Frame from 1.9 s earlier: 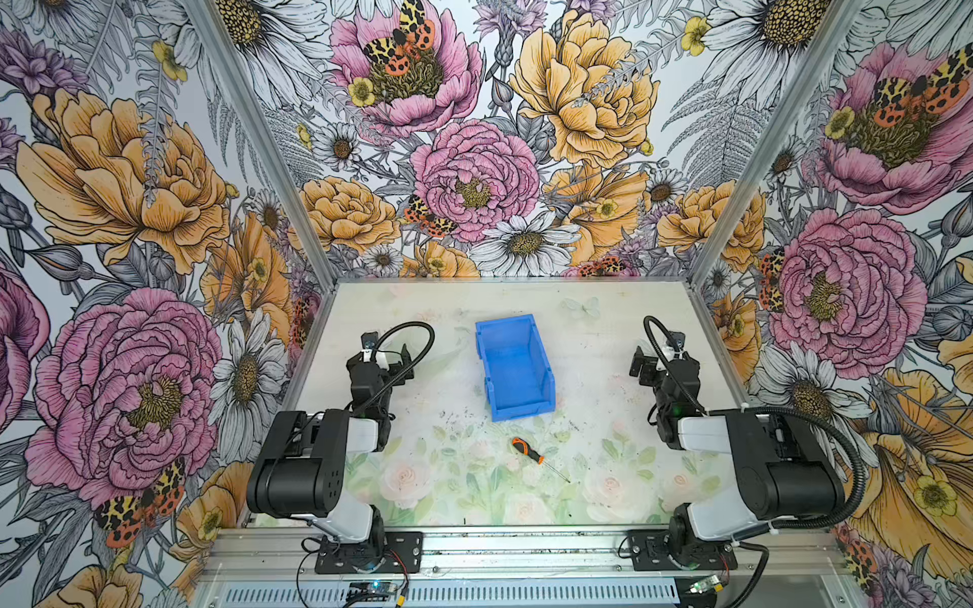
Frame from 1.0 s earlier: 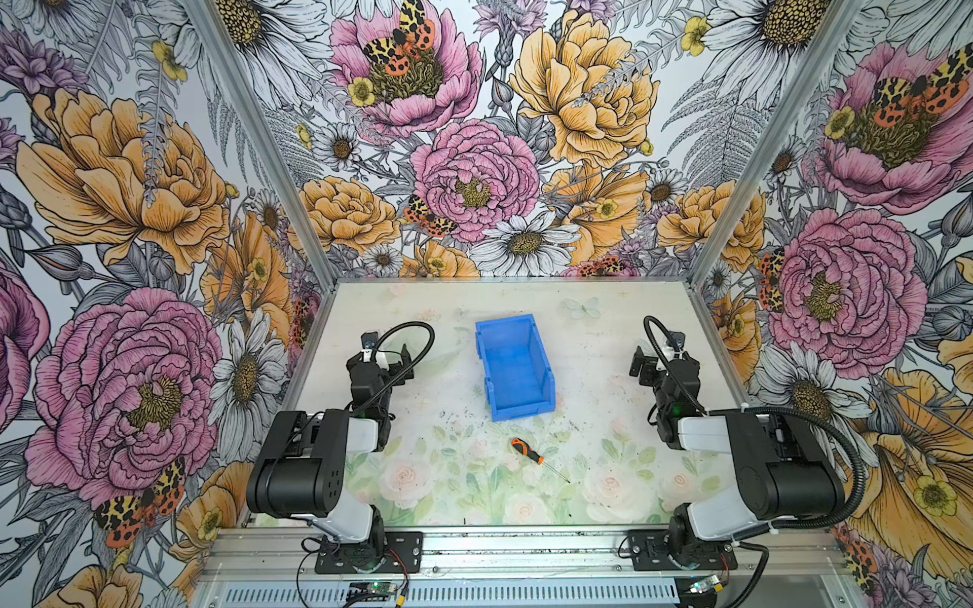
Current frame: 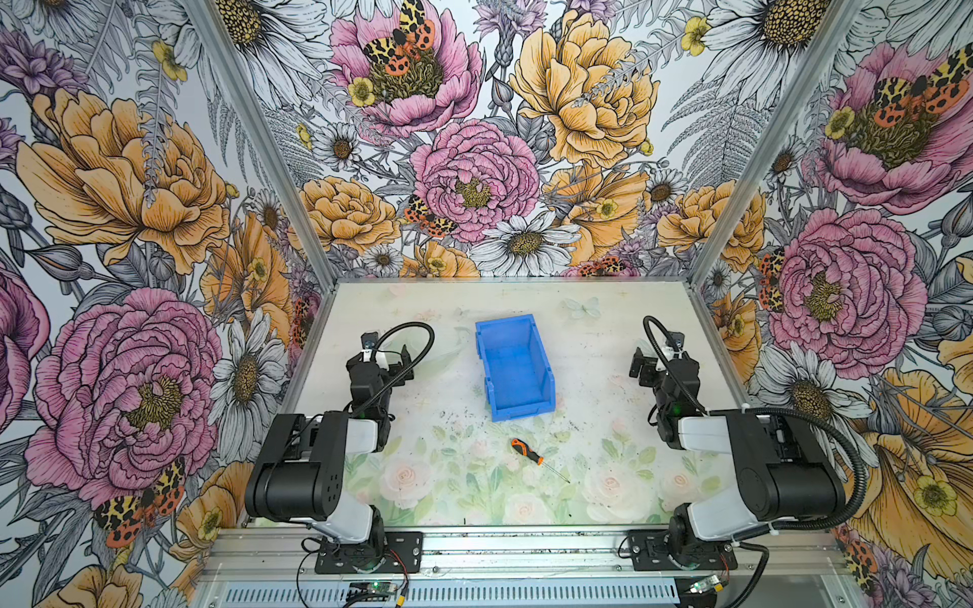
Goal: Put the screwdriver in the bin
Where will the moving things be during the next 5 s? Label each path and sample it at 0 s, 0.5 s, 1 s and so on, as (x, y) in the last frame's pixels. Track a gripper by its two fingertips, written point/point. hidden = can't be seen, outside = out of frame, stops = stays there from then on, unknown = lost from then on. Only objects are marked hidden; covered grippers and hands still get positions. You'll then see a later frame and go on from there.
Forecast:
orange and black screwdriver: (537, 458) (537, 458) (537, 458) (537, 458) (537, 458) (537, 458) (537, 458) (537, 459) (531, 429) (526, 399) (520, 369)
robot's left gripper: (367, 351)/(405, 347) (361, 347)/(402, 341) (392, 347)/(434, 348) (437, 375)/(477, 391) (454, 410)/(492, 427) (448, 422)/(487, 437) (443, 428)/(482, 440) (427, 434)/(464, 441) (421, 438)/(459, 443) (418, 435)/(456, 440) (431, 424)/(467, 434)
robot's right gripper: (638, 349)/(678, 355) (650, 333)/(693, 342) (620, 337)/(664, 341) (575, 387)/(614, 368) (541, 446)/(568, 414) (533, 463)/(557, 433) (527, 468)/(549, 444) (521, 466)/(537, 450) (525, 461)/(529, 457) (508, 421)/(514, 418) (512, 364)/(518, 362)

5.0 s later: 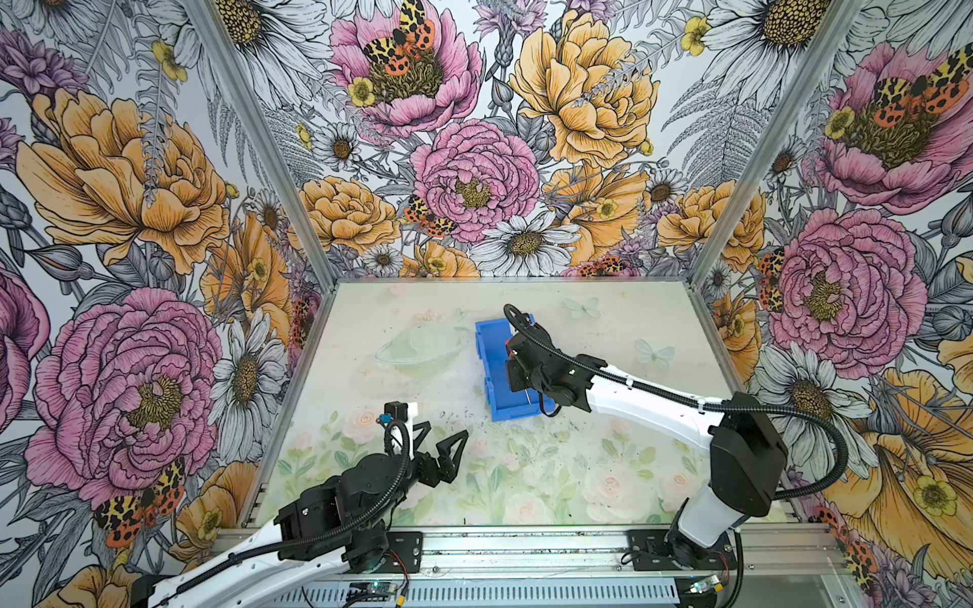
robot's left gripper: (431, 424)/(467, 434) (441, 414)/(477, 425) (437, 409)/(473, 418) (434, 407)/(469, 415) (429, 405)/(465, 411) (427, 405)/(462, 412) (428, 406)/(463, 414) (428, 406)/(463, 414) (428, 409)/(463, 416) (402, 402)/(442, 401) (372, 390)/(415, 383)
robot's right gripper: (512, 364)/(518, 362) (508, 355)/(514, 354) (505, 359)/(510, 358) (502, 364)/(507, 363) (496, 362)/(512, 358) (495, 342)/(514, 338) (491, 359)/(513, 356) (490, 372)/(516, 368) (491, 364)/(521, 360) (529, 368)/(570, 361) (619, 374)/(666, 378)

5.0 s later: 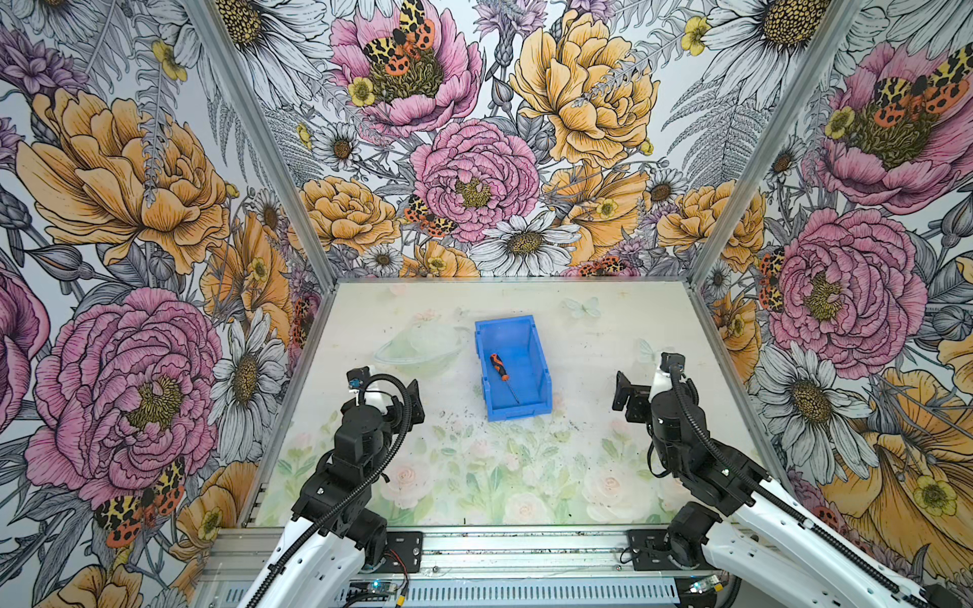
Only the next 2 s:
robot's left gripper: (373, 390)/(415, 383) (351, 391)/(395, 381) (358, 376)/(397, 368) (363, 360)/(401, 354) (364, 356)/(402, 351)
robot's right gripper: (619, 374)/(665, 378) (648, 384)/(694, 390) (648, 376)/(690, 383) (642, 352)/(682, 359) (636, 354)/(675, 360)

